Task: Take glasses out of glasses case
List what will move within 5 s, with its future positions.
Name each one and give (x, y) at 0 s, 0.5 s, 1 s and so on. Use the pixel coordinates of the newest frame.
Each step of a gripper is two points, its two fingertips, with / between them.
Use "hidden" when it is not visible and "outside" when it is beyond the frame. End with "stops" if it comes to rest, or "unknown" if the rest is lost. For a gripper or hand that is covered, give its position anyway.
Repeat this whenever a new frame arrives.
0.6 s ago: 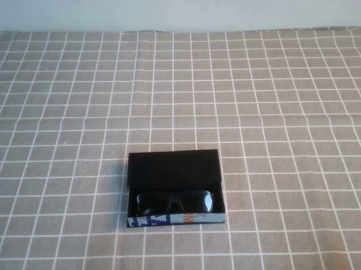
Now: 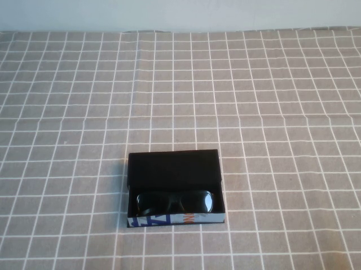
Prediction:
black-framed glasses: (175, 202) (175, 202) (175, 202) (175, 202) (176, 205) (176, 207) (177, 209) (177, 209) (177, 209) (177, 207) (180, 196)
robot's right gripper: outside outside outside (347, 188)/(347, 188) (215, 169)/(215, 169) (180, 201)/(182, 185) (178, 205)/(179, 188) (172, 209)/(173, 192) (175, 213)/(176, 197) (177, 212)/(177, 195) (178, 207)/(178, 200)

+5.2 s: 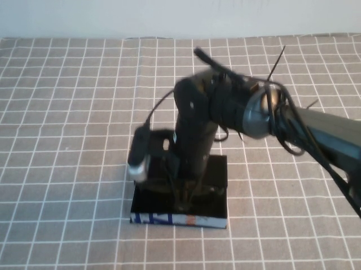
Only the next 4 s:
black-framed glasses: (182, 192) (203, 143) (255, 177) (267, 201) (269, 206) stops
black glasses case with printed front: (180, 190) (177, 183) stops
robot's right gripper: (178, 197)/(179, 193) (181, 139)/(184, 136) (261, 175)/(265, 175) (260, 198)/(264, 198) (267, 206)/(285, 205) (292, 174)/(299, 173) (308, 186)/(308, 186) outside outside

